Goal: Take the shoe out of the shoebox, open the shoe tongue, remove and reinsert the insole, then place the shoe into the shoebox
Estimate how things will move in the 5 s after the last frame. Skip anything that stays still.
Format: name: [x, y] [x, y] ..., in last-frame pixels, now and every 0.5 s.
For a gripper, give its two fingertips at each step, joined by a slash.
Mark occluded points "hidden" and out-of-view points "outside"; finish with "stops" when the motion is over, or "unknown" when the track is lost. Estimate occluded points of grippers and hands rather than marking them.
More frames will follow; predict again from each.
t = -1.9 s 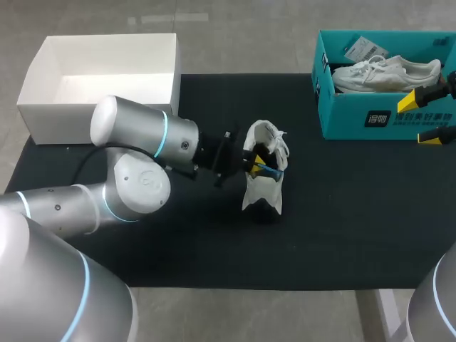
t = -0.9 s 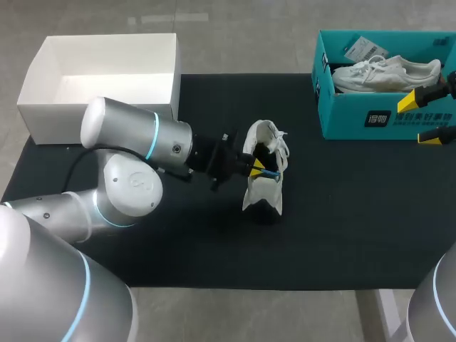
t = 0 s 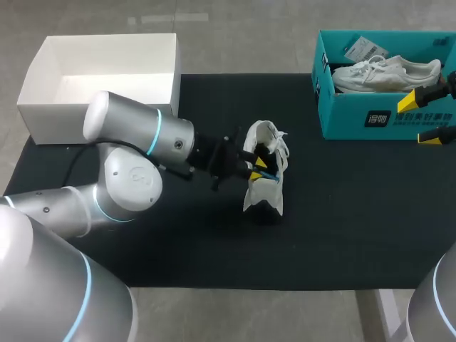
robot's left gripper: [264, 169]/[263, 174] [261, 173]/[260, 174] [266, 177]/[266, 178] [261, 162]/[257, 172] [262, 174]/[262, 174] [256, 167]/[256, 167] [254, 165]/[254, 165] [257, 177]/[257, 177] [261, 193]/[261, 193] [266, 201]/[266, 201] [268, 182]/[268, 182]

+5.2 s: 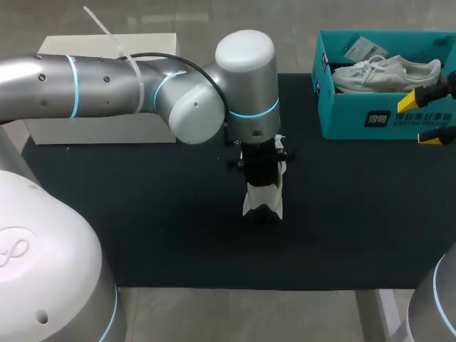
robot's left gripper: [265, 189]/[265, 189] [276, 176]/[276, 176] [267, 165]/[266, 165] [278, 163]/[253, 166] [281, 154]/[247, 158] [282, 142]/[248, 148] [277, 109]/[244, 118] [274, 121]/[266, 124] [257, 145]/[257, 145] [258, 145]/[258, 145] [262, 155]/[262, 155]

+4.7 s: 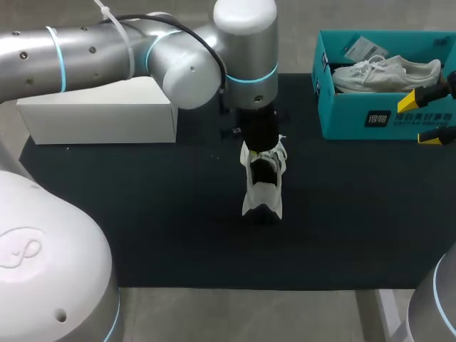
white sneaker with black logo: [263, 173] [263, 173] [263, 173] [263, 173] [263, 173] [263, 173] [263, 173] [263, 173] [263, 173] [264, 168] [265, 142]
robot's left gripper: [258, 153]/[258, 153] [261, 154]/[261, 154] [260, 154]/[260, 154] [252, 154]/[252, 154] [257, 155]/[257, 155] [263, 160]/[263, 160] [260, 170]/[259, 185] [269, 183]/[270, 213] [265, 191]/[266, 220] [267, 203]/[267, 213] [268, 188]/[268, 193]

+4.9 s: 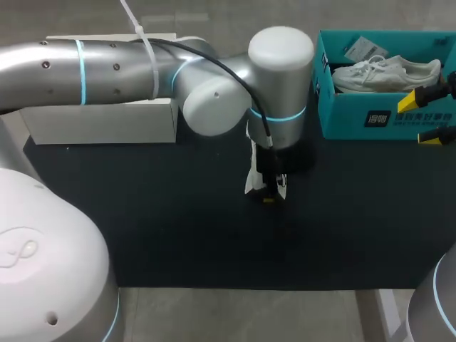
white sneaker with black logo: [267, 152] [259, 105] [252, 93] [246, 80] [227, 63] [190, 48] [152, 37] [131, 34] [123, 28] [108, 25] [79, 28]
robot's left gripper: [269, 195]/[270, 200] [270, 149]/[272, 154] [262, 113]/[263, 117] [260, 110]/[262, 115] [222, 94]/[222, 97] [179, 77]/[178, 81] [139, 62]/[137, 66] [115, 59]/[114, 63] [115, 59]/[114, 63] [96, 48]/[95, 52] [63, 53]/[62, 56]

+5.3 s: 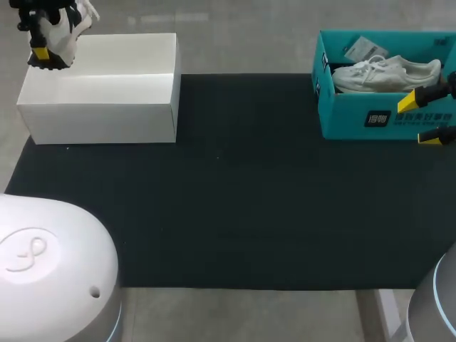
white sneaker with black logo: [61, 31] [51, 35] [54, 42] [59, 45] [67, 50] [76, 56] [85, 63] [87, 68] [93, 53] [95, 61] [97, 76]
robot's left gripper: [46, 55]/[44, 58] [31, 60]/[29, 63] [32, 72]/[29, 75] [33, 69]/[31, 71] [22, 67]/[17, 69] [19, 64]/[13, 65] [25, 60]/[19, 59] [26, 60]/[20, 59] [35, 53]/[29, 52] [37, 60]/[31, 59] [46, 72]/[41, 72]

